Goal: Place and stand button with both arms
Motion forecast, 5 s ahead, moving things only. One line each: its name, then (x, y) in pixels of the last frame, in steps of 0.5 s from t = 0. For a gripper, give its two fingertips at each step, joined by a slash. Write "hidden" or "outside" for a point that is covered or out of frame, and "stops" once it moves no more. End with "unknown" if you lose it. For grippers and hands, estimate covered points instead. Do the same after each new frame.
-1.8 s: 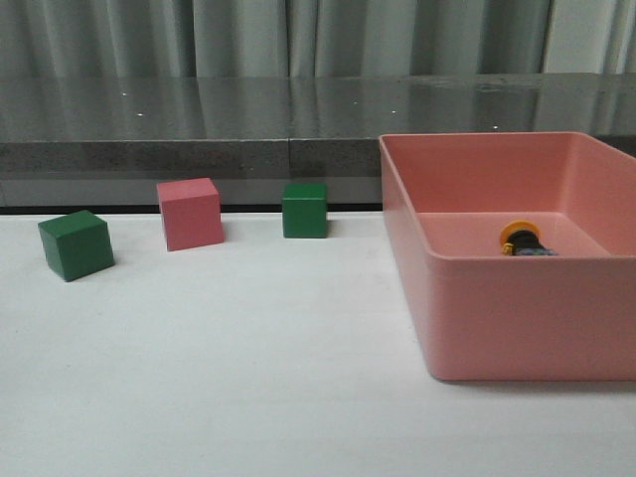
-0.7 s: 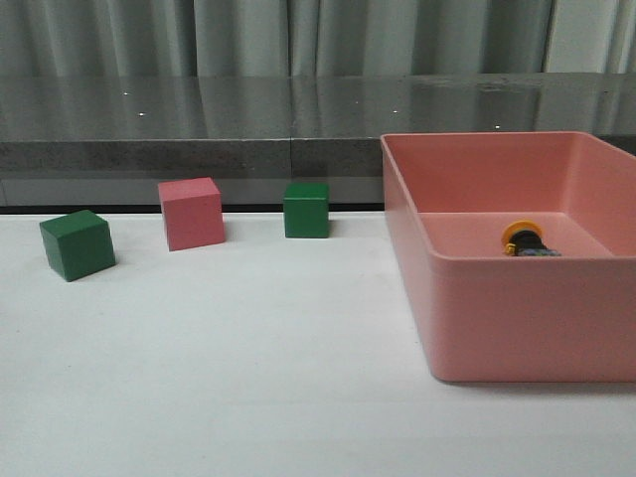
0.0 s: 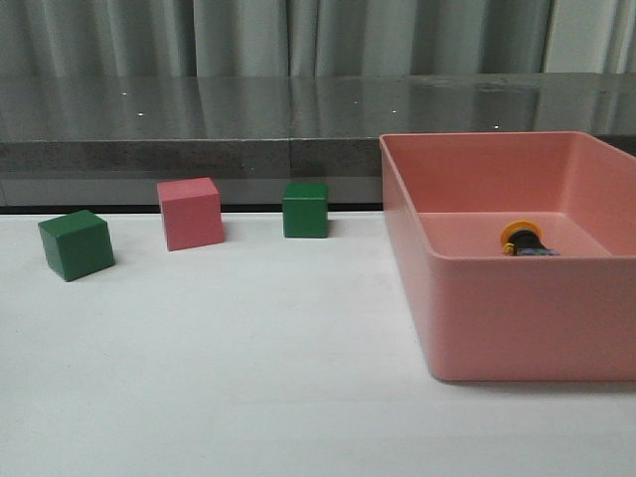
yellow-capped push button: (528, 244) (528, 244) (528, 244) (528, 244) (528, 244) (507, 224) (402, 120) (293, 79) (196, 260) (206, 300) (207, 299)
robot's right gripper: outside outside (587, 73)/outside (559, 160)/(615, 169) (552, 208)/(606, 214) (557, 232)/(596, 236) (520, 79)/(556, 85) (310, 35)/(332, 26) (238, 252)/(242, 223) (242, 279)/(245, 249) (241, 288)/(246, 242)

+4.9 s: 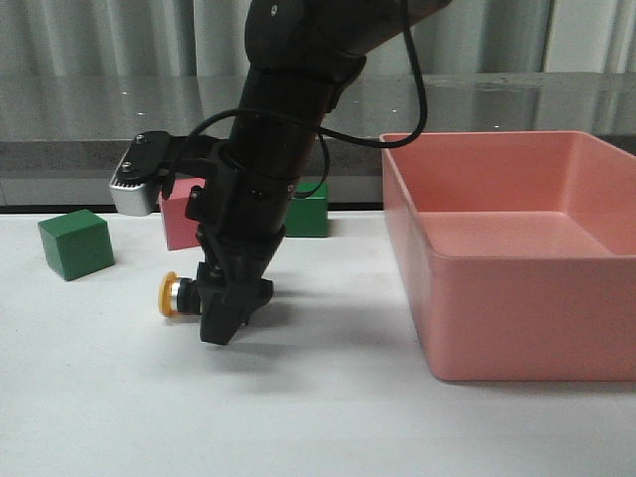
robot's left gripper: outside outside outside outside outside outside outside outside (90, 91)/(123, 102) (167, 187)/(186, 213) (196, 253)/(201, 295)
robot's right gripper: (241, 288)/(246, 242) (238, 147)/(253, 107) outside outside stops

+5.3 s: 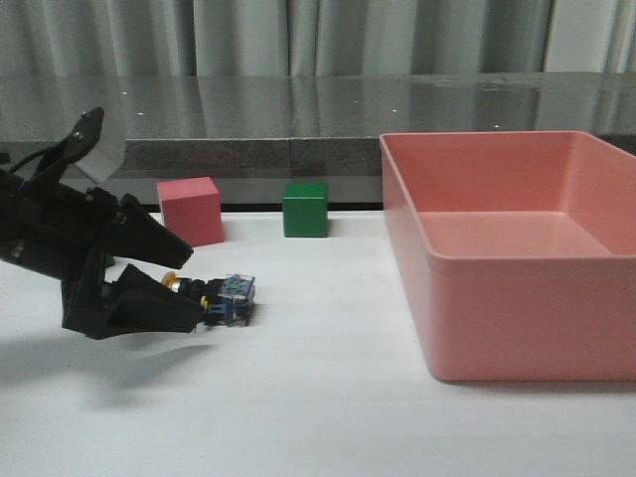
yellow-capped push button: (207, 299) (207, 299) (204, 252) (180, 140) (134, 185) (138, 246) (144, 267) (146, 272) (149, 277) (153, 282) (159, 285)
robot's left gripper: (200, 268)/(205, 313) (201, 292)/(205, 325) (196, 279)/(198, 299) (156, 126)/(153, 147) (101, 144)/(88, 165) (126, 221)/(112, 241) (128, 236)/(114, 257) (130, 244)/(117, 265) (131, 244)/(117, 264) (141, 248)/(122, 277) (141, 222)/(111, 269)

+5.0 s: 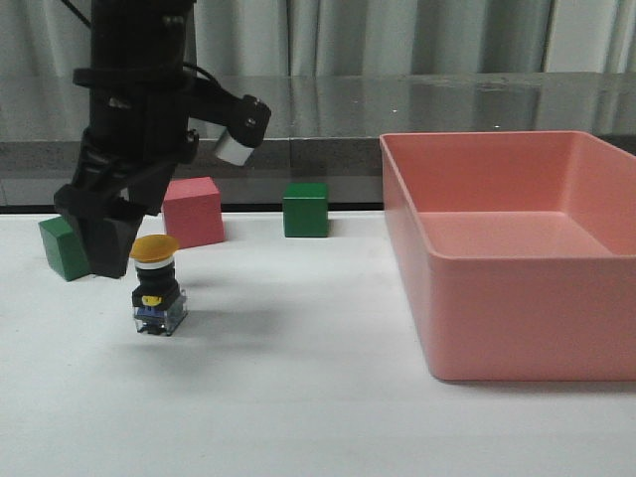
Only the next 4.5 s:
robot's left gripper: (141, 224)/(111, 270) (28, 85)/(30, 103) outside outside stops

